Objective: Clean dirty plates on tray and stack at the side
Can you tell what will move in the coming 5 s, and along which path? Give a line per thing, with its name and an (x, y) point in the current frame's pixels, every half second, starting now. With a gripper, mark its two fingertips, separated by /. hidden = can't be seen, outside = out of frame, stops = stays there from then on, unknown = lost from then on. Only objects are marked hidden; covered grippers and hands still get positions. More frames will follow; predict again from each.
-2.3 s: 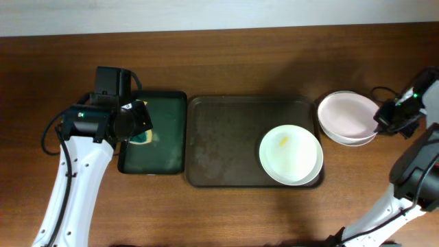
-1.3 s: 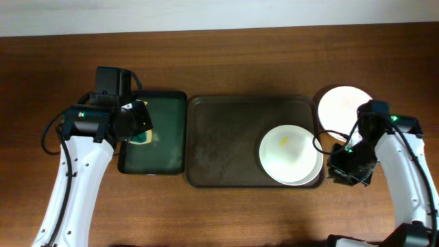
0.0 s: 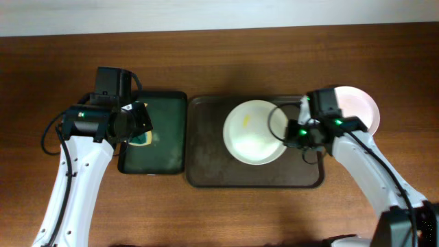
white plate with yellow stain: (256, 132) (245, 142) (243, 140) (242, 136) (244, 132) (245, 129) (243, 128) (243, 128) (243, 128) (243, 131) (243, 132)
green and yellow sponge: (140, 125) (140, 125) (140, 125) (162, 121) (198, 114) (227, 109) (230, 110) (228, 116) (227, 119) (228, 124) (235, 122)
robot's left gripper: (136, 123)/(136, 123) (136, 123)/(136, 123) (136, 124)/(136, 124) (139, 125)/(139, 125) (212, 93)/(212, 93) (230, 104)/(230, 104) (234, 104)/(234, 104) (230, 110)/(230, 110) (230, 117)/(230, 117) (231, 122)/(231, 122) (241, 132)/(241, 132)
robot's right gripper: (286, 137)/(286, 137) (262, 119)/(288, 115) (269, 147)/(274, 148) (269, 134)/(270, 134) (269, 136)/(274, 138) (269, 129)/(276, 131) (270, 131)/(270, 131) stops

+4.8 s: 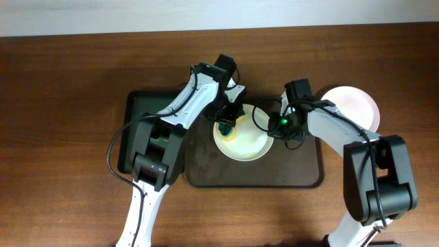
white plate with yellow stain: (244, 132) (242, 132) (241, 130) (241, 130) (241, 130) (241, 130) (208, 107) (163, 114) (156, 121) (182, 131) (251, 123)
green and yellow sponge: (229, 127) (245, 114) (163, 95) (158, 115) (160, 116) (160, 116) (160, 116) hidden hidden hidden hidden
robot's left gripper: (235, 127)/(235, 127) (250, 115)/(250, 115) (158, 87)/(158, 87) (161, 116)/(161, 116) (123, 109)/(153, 101) (77, 89)/(116, 71) stops
robot's right gripper: (270, 132)/(270, 132) (270, 132)/(270, 132) (266, 132)/(270, 133) (265, 132)/(270, 133) (259, 129)/(273, 132) (271, 131)/(271, 131) (239, 102)/(239, 102) (194, 104)/(194, 104) (168, 111)/(168, 111) (207, 104)/(208, 104) (377, 106)/(377, 106)

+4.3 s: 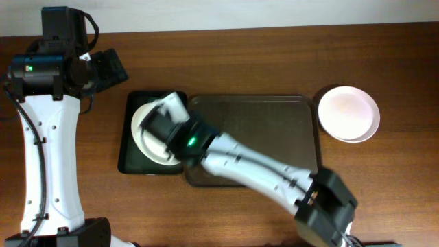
white plate with yellow stain: (159, 133) (228, 126) (297, 119) (347, 113) stops
robot's left gripper: (77, 89)/(116, 71) (77, 89)/(116, 71) (77, 89)/(116, 71) (77, 89)/(116, 71) (77, 89)/(116, 71) (77, 89)/(116, 71) (77, 89)/(116, 71) (77, 89)/(116, 71) (77, 89)/(116, 71) (54, 94)/(98, 72) (50, 188)/(93, 168)
robot's right gripper: (185, 119)/(186, 119) (334, 92)/(334, 92) (378, 125)/(378, 126) (344, 110)/(365, 121) (286, 118)/(316, 117) (293, 108)/(330, 98) (320, 144)/(367, 135) (303, 152)/(339, 146) stops

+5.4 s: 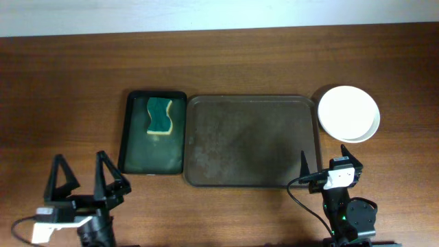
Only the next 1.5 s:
robot's left gripper: (58, 154)/(98, 149) (102, 161)/(133, 150) (110, 158)/(147, 155) (110, 158)/(147, 155)

